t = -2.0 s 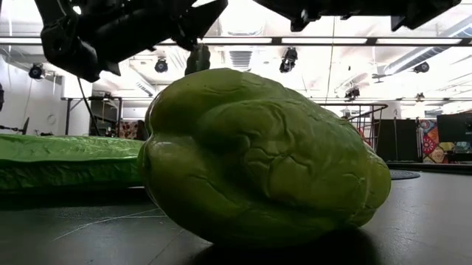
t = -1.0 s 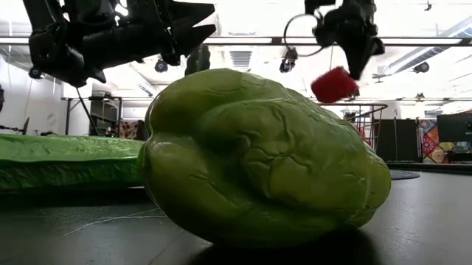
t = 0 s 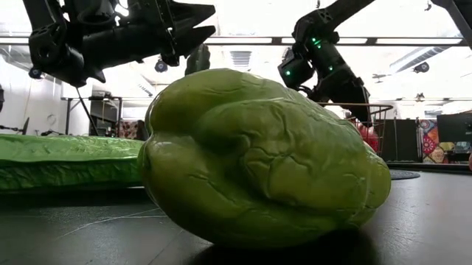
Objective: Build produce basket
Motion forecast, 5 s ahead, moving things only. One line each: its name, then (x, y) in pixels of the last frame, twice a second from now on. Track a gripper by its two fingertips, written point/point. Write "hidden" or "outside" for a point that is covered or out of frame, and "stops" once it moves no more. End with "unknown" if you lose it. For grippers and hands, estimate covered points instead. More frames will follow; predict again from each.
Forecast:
red bell pepper: (359, 141) (357, 145) (354, 149) (352, 150) (350, 151) hidden hidden hidden hidden hidden hidden
left gripper: (215, 29)/(215, 9) (218, 36)/(216, 13) (221, 44)/(217, 16) (219, 25)/(202, 8) (216, 6)/(188, 0) (209, 40)/(191, 22) (172, 127)/(183, 116) (171, 141)/(194, 133) (194, 111)/(208, 98) (209, 40)/(209, 34) (214, 0)/(204, 0)
right gripper: (370, 128)/(362, 127) (361, 108)/(355, 106) (352, 88)/(349, 85) (371, 106)/(368, 102) (390, 123)/(386, 119) (378, 95)/(375, 93) (374, 67)/(370, 64) (369, 65)/(366, 62) (349, 53)/(346, 50) outside outside

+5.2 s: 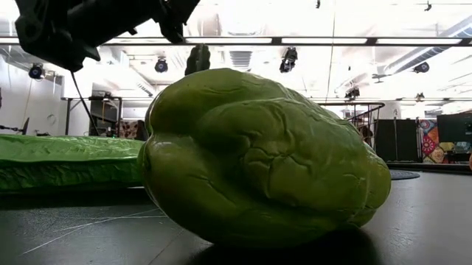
left gripper: (214, 0)/(203, 0) (217, 0)/(206, 0) (222, 0)/(210, 0) (227, 0)/(215, 0) (228, 2)/(216, 0) (224, 8)/(211, 0) (220, 13)/(207, 0) (218, 17)/(205, 0) (218, 19)/(205, 0) (198, 60)/(201, 40) (173, 110)/(196, 90)
right gripper: outside outside outside outside outside outside (316, 95)/(334, 91) (310, 107)/(329, 106) (301, 128)/(320, 130) (300, 97)/(317, 100) (302, 52)/(315, 57)

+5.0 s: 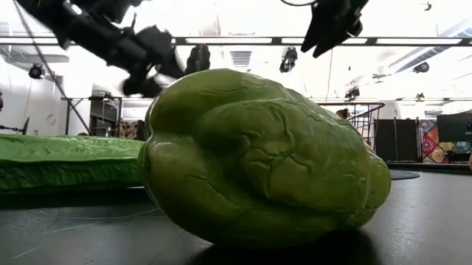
round red fruit: hidden hidden hidden hidden hidden (154, 82) (192, 18) (211, 20) (222, 19) (235, 17) (285, 69)
left gripper: (173, 110)/(196, 90) (117, 131)/(140, 135) (124, 158)/(159, 153) (135, 160)/(162, 153) (140, 125)/(156, 118) (151, 83)/(157, 73) (185, 32)/(184, 5) (203, 35)/(205, 8) (211, 35)/(215, 8) (215, 37)/(214, 13) (216, 38)/(214, 15)
right gripper: (302, 52)/(315, 57) (298, 48)/(308, 55) (298, 50)/(309, 58) (299, 52)/(310, 60) (284, 51)/(293, 62) (269, 43)/(275, 59) (248, 10)/(249, 37) (219, 5)/(230, 33) (223, 3)/(239, 31) (236, 1)/(252, 28) (281, 61)/(301, 70)

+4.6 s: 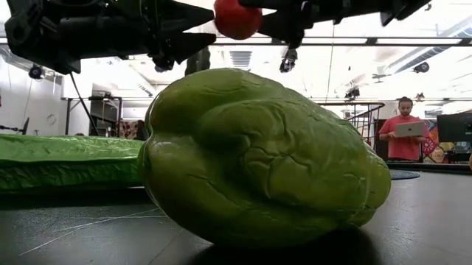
round red fruit: (237, 16) (297, 82) hidden hidden hidden hidden hidden hidden hidden hidden hidden
left gripper: (216, 38)/(214, 14) (216, 38)/(215, 15) (217, 37)/(216, 13) (216, 37)/(216, 14) (216, 38)/(215, 15) (216, 39)/(216, 16) (216, 42)/(216, 16) (203, 92)/(214, 77) (58, 123)/(0, 121) (42, 159)/(0, 158) (37, 162)/(2, 158)
right gripper: (238, 1)/(254, 27) (291, 77)/(313, 81) (291, 116)/(315, 121) (288, 123)/(311, 128) (287, 126)/(309, 132) (291, 114)/(315, 120) (285, 59)/(301, 67) (307, 1)/(307, 29) (309, 20)/(310, 42) (310, 35)/(312, 55) (310, 36)/(312, 56)

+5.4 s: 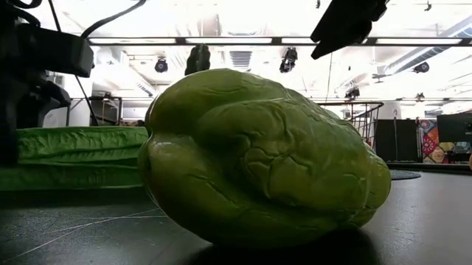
long green lettuce: (72, 158) (117, 96) (162, 34) (211, 11) (252, 13) (253, 15) (270, 19) (274, 46) (276, 73) (275, 94) (277, 106)
left gripper: (29, 163)/(10, 166) (92, 95)/(78, 97) (155, 27)/(146, 28) (210, 0)/(205, 0) (249, 0)/(247, 0) (247, 1)/(245, 0) (243, 14)/(251, 0) (227, 12)/(228, 0) (215, 10)/(210, 0) stops
right gripper: (311, 40)/(313, 58) (298, 23)/(302, 34) (285, 7)/(292, 10) (267, 0)/(273, 0) (252, 0)/(257, 0) (251, 0)/(254, 0) (265, 0)/(270, 0) (268, 11)/(274, 17) (268, 24)/(276, 34) (263, 33)/(272, 44) (270, 16)/(276, 38)

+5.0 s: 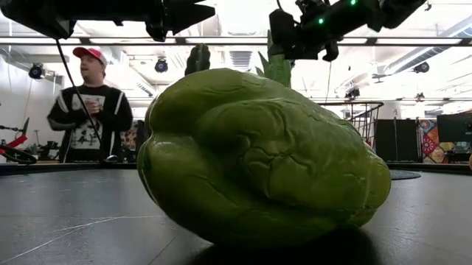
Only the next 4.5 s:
long green lettuce: (277, 106) (278, 110) (278, 115) stops
green chayote: (260, 158) (260, 158) (260, 158) (260, 158) (260, 158) (260, 158) (257, 120) (254, 82) (280, 77) (313, 80)
left gripper: (215, 10)/(210, 0) (215, 18)/(214, 2) (215, 25)/(218, 4) (215, 28)/(217, 5) (215, 28)/(217, 5) (215, 29)/(217, 9) (214, 28)/(216, 9) (214, 27)/(215, 10) (209, 16)/(209, 6) (202, 3)/(201, 1)
right gripper: (270, 16)/(276, 38) (281, 9)/(290, 27) (293, 1)/(304, 15) (306, 0)/(324, 18) (276, 5)/(347, 0) (321, 118)/(409, 102) (304, 94)/(366, 91) (287, 71)/(323, 80) (302, 69)/(322, 79) (324, 73)/(331, 81)

